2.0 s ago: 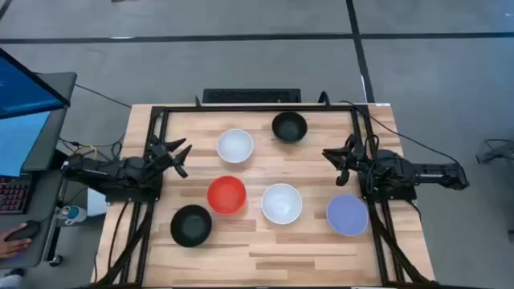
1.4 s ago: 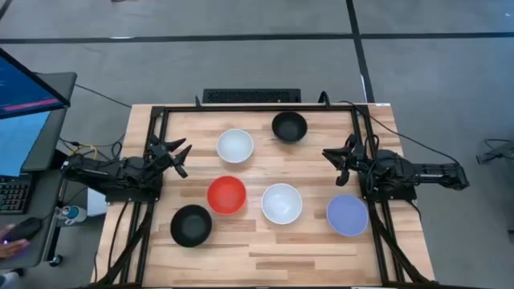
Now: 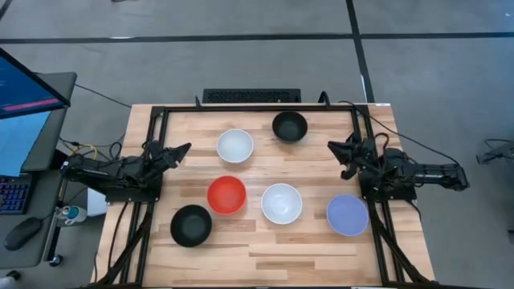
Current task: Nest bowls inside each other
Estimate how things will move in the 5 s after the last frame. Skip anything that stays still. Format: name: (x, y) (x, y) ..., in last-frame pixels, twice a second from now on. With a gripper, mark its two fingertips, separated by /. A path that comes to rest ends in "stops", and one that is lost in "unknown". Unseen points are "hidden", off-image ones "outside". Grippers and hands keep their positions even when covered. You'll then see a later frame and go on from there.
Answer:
robot's left gripper: (190, 143)/(191, 144) (188, 146)/(187, 149) (180, 169)/(181, 174) (183, 179)/(185, 189) (173, 204)/(175, 214) (177, 208)/(181, 216) (180, 204)/(184, 212) (179, 200)/(184, 208) (179, 202)/(183, 210) (179, 202)/(183, 211) (185, 207)/(185, 207)
robot's right gripper: (328, 145)/(328, 142) (326, 143)/(326, 142) (321, 132)/(321, 132) (301, 125)/(303, 123) (292, 125)/(294, 124) (291, 125)/(293, 124) (291, 128)/(292, 126) (290, 128)/(292, 127) (290, 128)/(292, 127) (291, 132)/(292, 131) (291, 133)/(292, 131)

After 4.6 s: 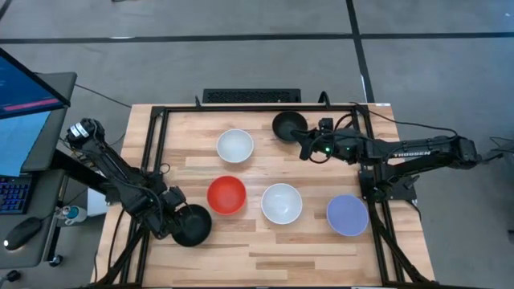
black bowl: (191, 226) (192, 226) (192, 226) (196, 219) (203, 210) (217, 195) (230, 189) stops
robot's left gripper: (179, 205)/(183, 212) (186, 205)/(186, 206) (184, 208)/(184, 209) (182, 212)/(182, 212) (193, 189)/(193, 189) (208, 179)/(208, 179) (223, 170)/(223, 170) (219, 173)/(219, 173) (220, 172)/(222, 176) (224, 163)/(226, 168) (221, 152)/(219, 158)

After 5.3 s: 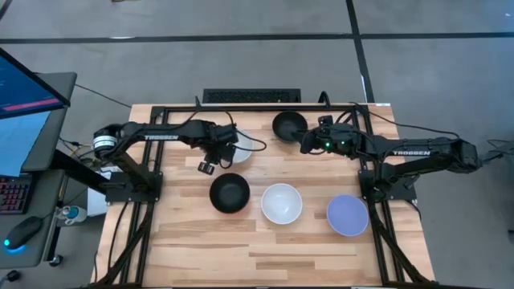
pale grey bowl: (235, 146) (235, 146) (233, 146) (235, 144) (229, 139) (225, 140) (225, 168) (225, 184) (224, 189) stops
robot's left gripper: (222, 154)/(219, 159) (225, 155)/(222, 160) (224, 160)/(221, 164) (229, 159)/(229, 160) (228, 156)/(227, 156) (223, 161)/(223, 161) (226, 190)/(226, 190) (228, 208)/(228, 208) (228, 207)/(228, 207) (228, 205)/(229, 206) (224, 195)/(226, 203)

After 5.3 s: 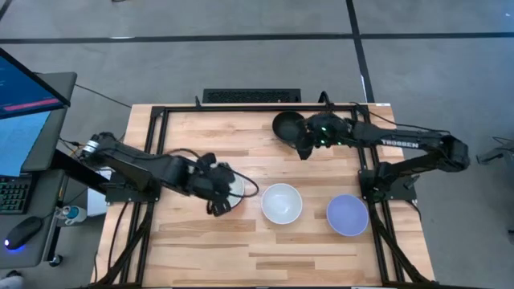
black bowl: (289, 127) (290, 127) (290, 127) (291, 127) (291, 127) (292, 127) (295, 127) (298, 127) (299, 130) (300, 135) (290, 138)
robot's left gripper: (228, 181)/(230, 189) (207, 164)/(209, 171) (192, 147)/(195, 154) (193, 146)/(196, 152) (193, 143)/(196, 149) (193, 143)/(196, 149) (193, 143)/(196, 149) (193, 143)/(196, 149) (193, 143)/(195, 149) (190, 142)/(192, 148) (178, 139)/(181, 145)
robot's right gripper: (293, 142)/(299, 136) (282, 136)/(287, 130) (270, 141)/(278, 133) (278, 139)/(286, 131) (274, 143)/(283, 135) (276, 146)/(284, 138) (280, 139)/(282, 137) (282, 136)/(284, 134) (285, 140)/(287, 139) (285, 143)/(286, 143) (273, 146)/(273, 146)

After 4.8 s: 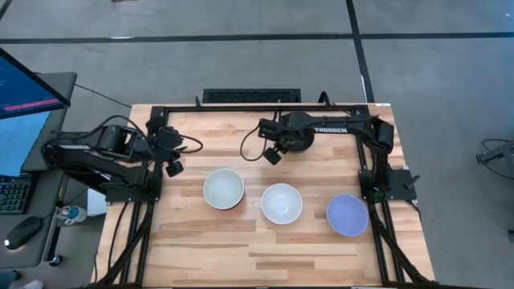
black bowl: (225, 192) (225, 192) (224, 192) (224, 192) (224, 193) (224, 193) (235, 189) (244, 186) (245, 185) (245, 185) hidden
red bowl: (225, 193) (225, 193) (224, 193) (224, 193) (224, 193) (225, 193) (235, 190) (244, 187) (245, 186) stops
pale grey bowl: (224, 189) (224, 189) (223, 189) (223, 190) (223, 190) (223, 191) (234, 187) (243, 184) (245, 183) stops
black bowl: (296, 136) (279, 140) (246, 161) (247, 151) (249, 142) (260, 114) (263, 106) (262, 120) (255, 142) (247, 165) (248, 175)
robot's left gripper: (184, 140)/(187, 147) (172, 148)/(175, 154) (171, 154)/(174, 160) (173, 157)/(176, 163) (196, 184)/(196, 185) (201, 196)/(201, 198) (213, 199)/(214, 200) (220, 187)/(220, 188) (218, 172)/(218, 173) (199, 154)/(200, 156) (196, 153)/(197, 155)
robot's right gripper: (282, 147)/(282, 147) (265, 152)/(265, 152) (237, 173)/(237, 172) (230, 178)/(230, 177) (241, 166)/(241, 165) (248, 131)/(248, 130) (253, 125)/(253, 124) (254, 138)/(255, 137) (249, 175)/(249, 174) (241, 187)/(241, 186) (237, 196)/(237, 195)

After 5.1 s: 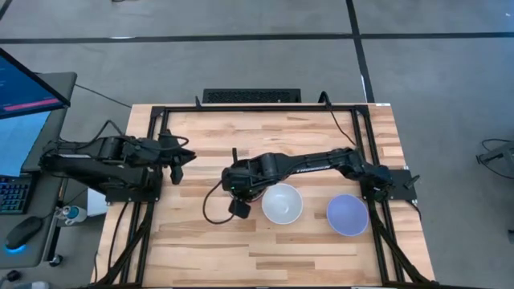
robot's right gripper: (239, 196)/(240, 195) (239, 191)/(240, 189) (245, 191)/(247, 188) (235, 188)/(237, 184) (254, 185)/(256, 181) (254, 212)/(256, 207) (259, 224)/(261, 220) (274, 221)/(277, 217) (297, 197)/(300, 195) (299, 193)/(302, 190) (294, 194)/(297, 192)

